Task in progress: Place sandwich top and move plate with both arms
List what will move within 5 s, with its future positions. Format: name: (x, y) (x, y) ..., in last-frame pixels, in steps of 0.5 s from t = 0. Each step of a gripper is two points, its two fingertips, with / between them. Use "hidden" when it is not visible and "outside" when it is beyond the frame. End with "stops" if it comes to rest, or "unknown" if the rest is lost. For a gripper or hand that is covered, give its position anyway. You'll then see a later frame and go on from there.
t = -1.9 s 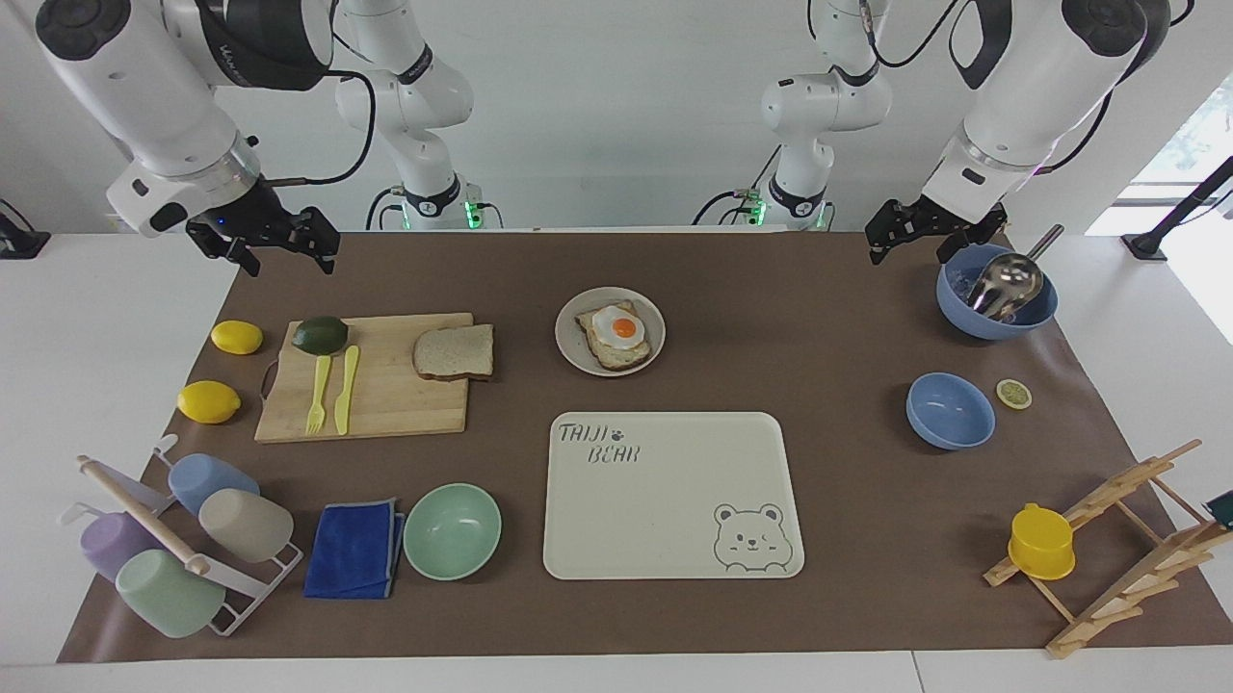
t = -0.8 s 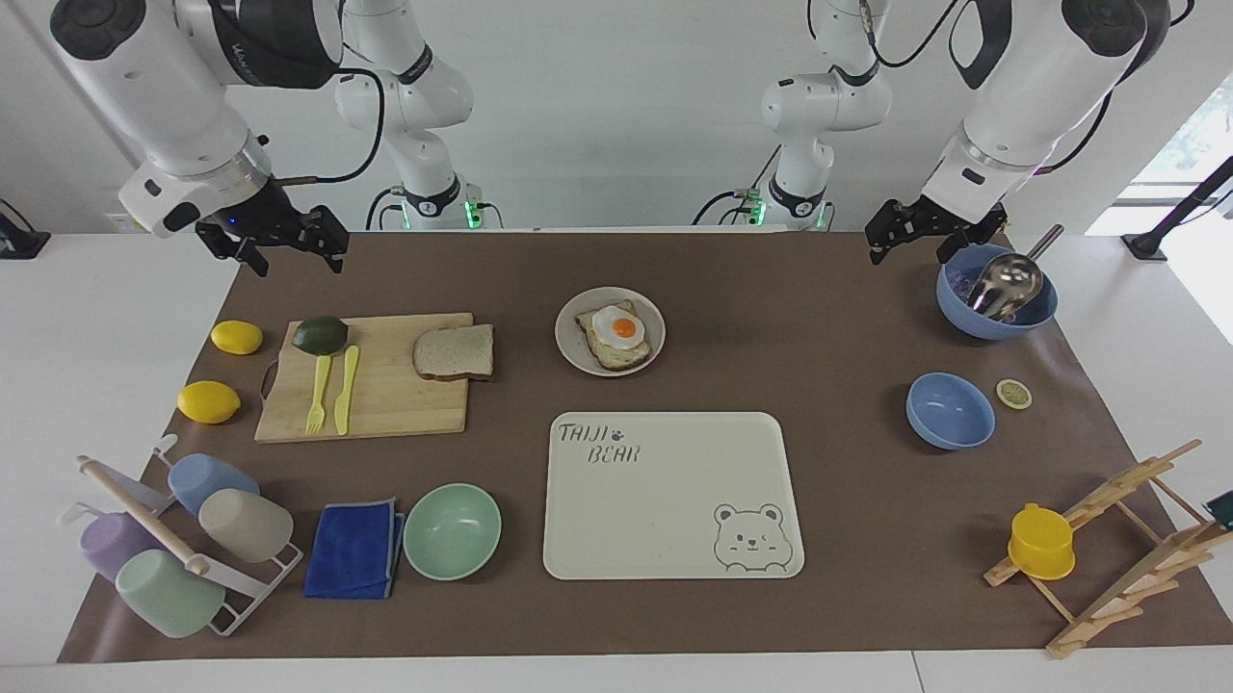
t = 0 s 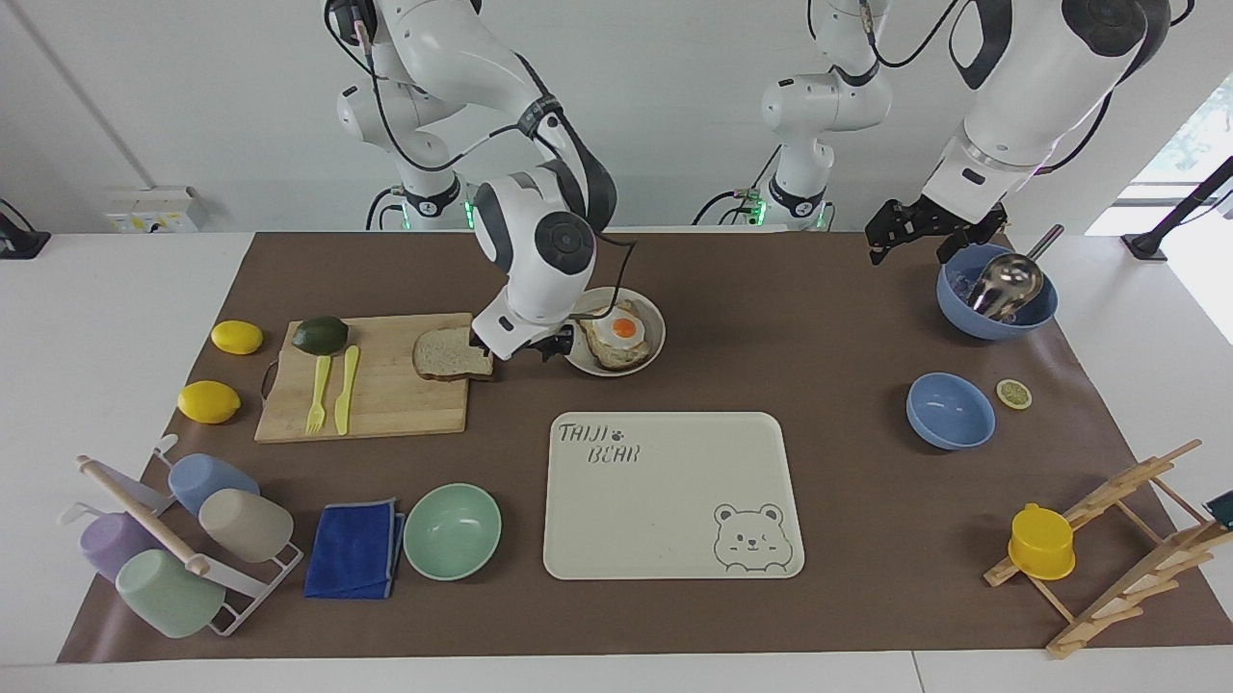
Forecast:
plain bread slice: (453, 352) (453, 352) (453, 352) (453, 352) (447, 354) (455, 352) (569, 328) (609, 325) stops
robot's right gripper: (487, 352)/(541, 357) (471, 356)/(517, 362) (465, 349)/(505, 354) (458, 343)/(497, 348) (461, 341)/(487, 344) (482, 331)/(490, 332) (607, 289)/(611, 289) (628, 302)/(631, 303) (620, 302)/(649, 304) (484, 297)/(544, 307) (336, 263)/(402, 274)

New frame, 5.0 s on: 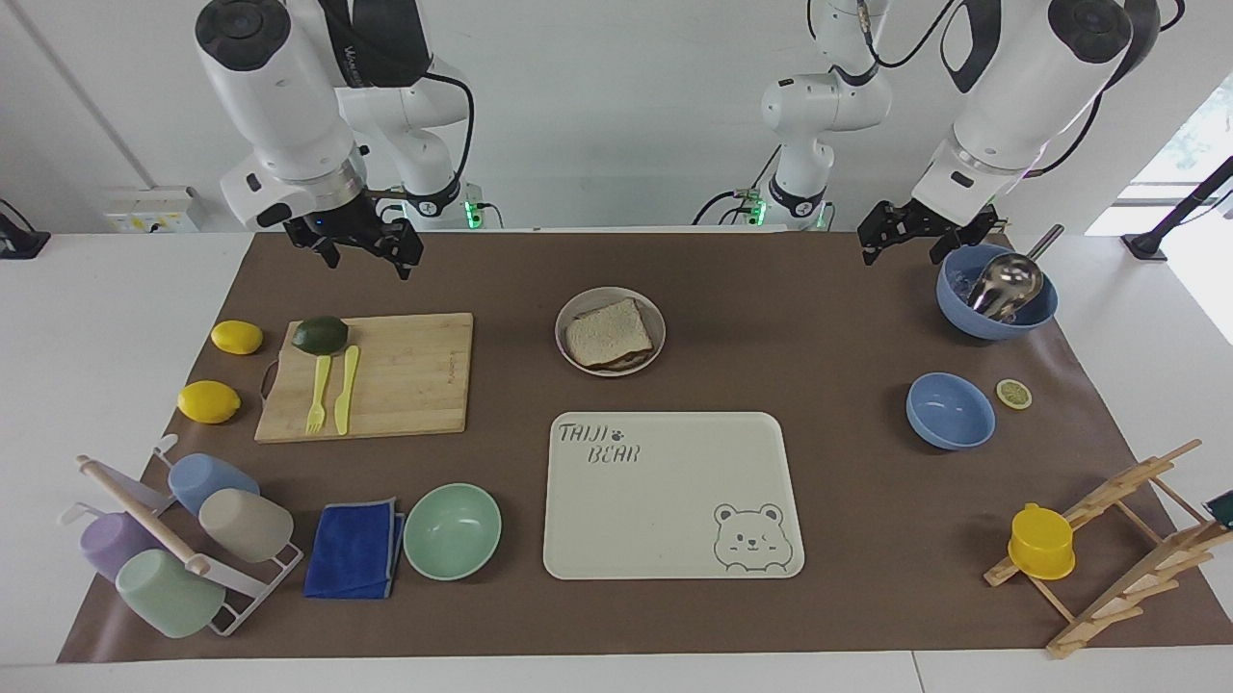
plain bread slice: (609, 333) (609, 333) (609, 333) (609, 333) (609, 333) (609, 334) (611, 338) (649, 386) (670, 457) (666, 479) (665, 485)
round beige plate: (611, 331) (611, 331) (611, 331) (611, 331) (611, 331) (612, 332) (614, 337) (651, 381) (672, 449) (668, 473) (665, 477)
bread slice with egg topping: (613, 337) (613, 337) (613, 337) (613, 337) (613, 337) (613, 338) (614, 342) (651, 386) (672, 455) (668, 476) (665, 481)
robot's left gripper: (873, 259)/(934, 257) (776, 286)/(831, 284) (688, 314)/(737, 314) (660, 326)/(698, 327) (652, 323)/(681, 324) (654, 329)/(664, 330) (659, 332)/(663, 332) (707, 368)/(709, 367) (732, 441)/(734, 441) (728, 466)/(730, 466) (720, 463)/(746, 465)
robot's right gripper: (339, 264)/(405, 275) (287, 259)/(355, 262) (269, 253)/(338, 256) (250, 254)/(319, 259) stops

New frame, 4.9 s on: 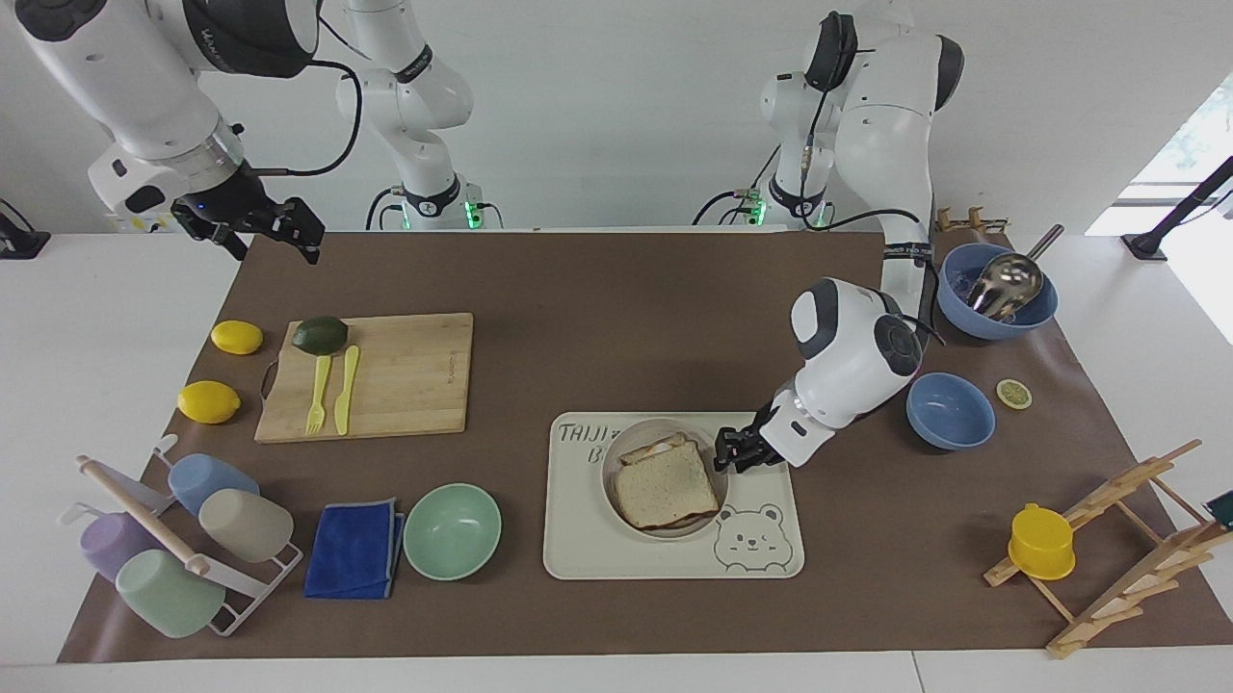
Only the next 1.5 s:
robot's left gripper: (720, 466)/(739, 467) (773, 442)/(820, 447) (878, 335)/(939, 337) (923, 234)/(986, 230)

